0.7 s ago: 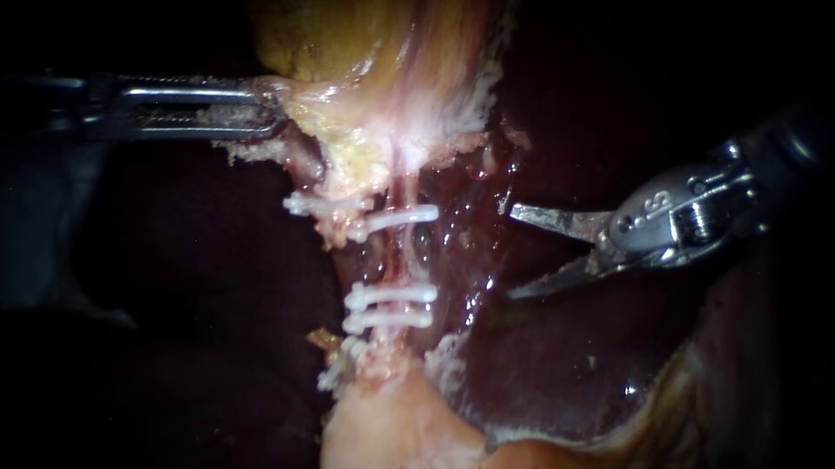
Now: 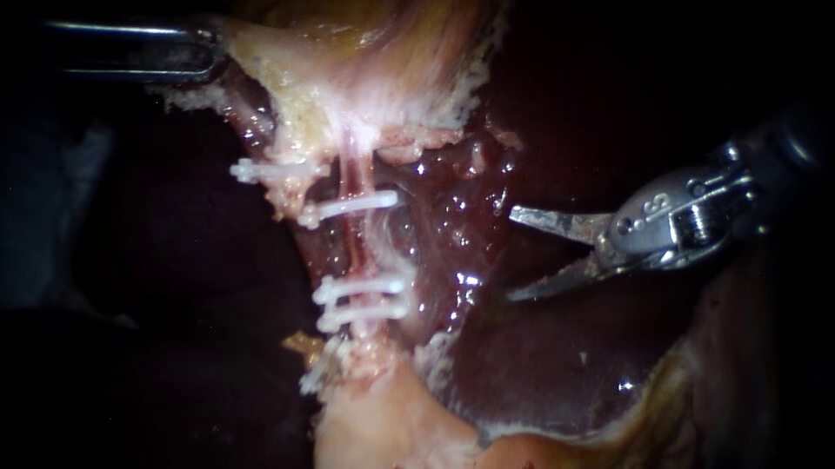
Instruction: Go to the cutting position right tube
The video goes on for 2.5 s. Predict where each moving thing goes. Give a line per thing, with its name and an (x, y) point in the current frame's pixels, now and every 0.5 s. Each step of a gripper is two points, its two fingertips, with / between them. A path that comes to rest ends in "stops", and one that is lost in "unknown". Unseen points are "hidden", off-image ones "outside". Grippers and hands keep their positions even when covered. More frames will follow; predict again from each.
tube with white clips: (359, 248) (359, 249) (359, 250) (355, 251) (346, 253) (337, 255)
right gripper: (510, 214)/(505, 297) (450, 222)/(437, 298) (391, 231)/(369, 299) (338, 236)/(315, 300) (295, 235)/(281, 300) (252, 234)/(247, 300)

